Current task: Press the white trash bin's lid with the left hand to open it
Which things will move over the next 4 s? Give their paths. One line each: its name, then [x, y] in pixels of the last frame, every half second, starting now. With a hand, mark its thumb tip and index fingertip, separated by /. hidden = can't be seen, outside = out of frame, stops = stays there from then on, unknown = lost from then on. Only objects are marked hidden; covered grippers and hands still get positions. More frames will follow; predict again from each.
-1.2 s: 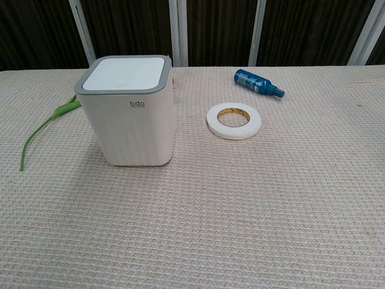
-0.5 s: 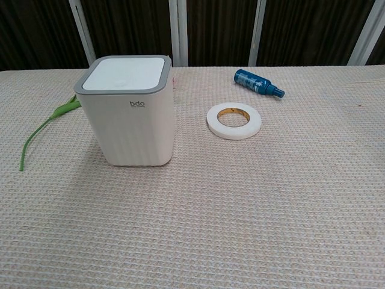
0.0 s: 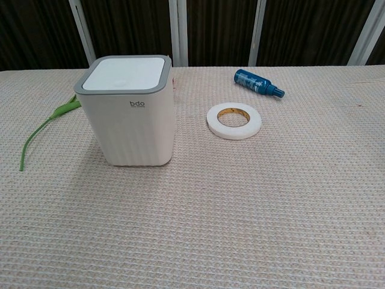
white trash bin lid: [125, 74] [125, 74] [125, 74] [125, 74] [124, 75] [123, 76] [126, 63] [130, 39] [131, 40]
left robot hand: outside outside [37, 64]/[88, 40] [57, 78]/[103, 57] [76, 93]/[117, 75] [82, 100]/[119, 85] [75, 85]/[112, 60] outside outside

